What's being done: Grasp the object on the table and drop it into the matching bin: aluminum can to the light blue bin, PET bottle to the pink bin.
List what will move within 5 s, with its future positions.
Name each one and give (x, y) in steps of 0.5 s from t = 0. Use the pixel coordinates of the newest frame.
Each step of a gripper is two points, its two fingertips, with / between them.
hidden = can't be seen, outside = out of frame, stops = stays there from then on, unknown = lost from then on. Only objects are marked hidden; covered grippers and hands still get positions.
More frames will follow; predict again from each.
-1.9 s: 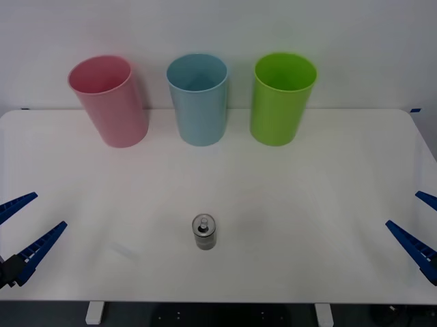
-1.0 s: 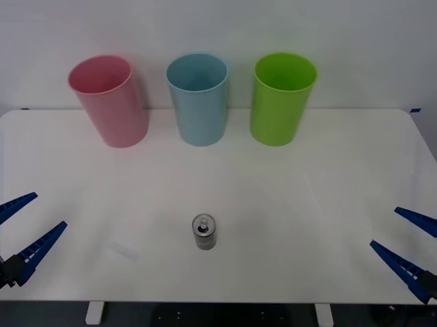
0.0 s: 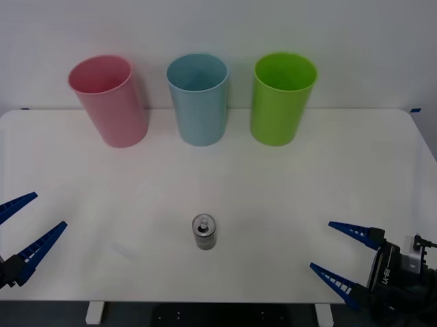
aluminum can: (204, 232) (204, 232) (204, 232) (204, 232) (204, 232) (204, 232) (204, 232) (203, 233) (202, 234) (215, 230) (227, 225)
robot's right gripper: (317, 264)/(334, 226) (284, 264)/(302, 226) (255, 259)/(276, 223) (231, 261)/(254, 224) (211, 257)/(236, 222) (197, 253)/(222, 219) (188, 248)/(214, 214) (183, 247)/(210, 214) (188, 237)/(200, 222) (192, 231)/(194, 229) (203, 228)/(204, 226)

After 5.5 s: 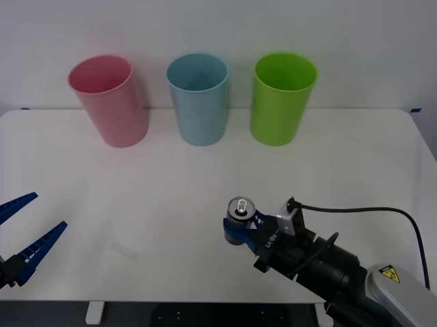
aluminum can: (239, 221) (244, 181) (248, 142) (251, 103) (220, 72) (200, 49) (193, 38) hidden hidden hidden hidden
robot's right gripper: (226, 215)/(228, 213) (245, 179)/(247, 177) (249, 133)/(251, 131) (237, 96)/(239, 94) (207, 65)/(209, 64) (186, 37)/(189, 37) (184, 25)/(186, 25) (185, 23)/(188, 23) (169, 25)/(202, 21) (164, 29)/(206, 23) (175, 46)/(216, 35)

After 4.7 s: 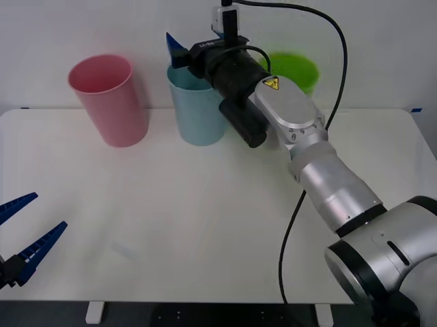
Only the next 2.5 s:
robot's right gripper: (168, 34)/(209, 27) (185, 57)/(224, 43) (223, 101)/(258, 81) (263, 137)/(294, 111) (308, 174)/(336, 143) (341, 207)/(365, 173)

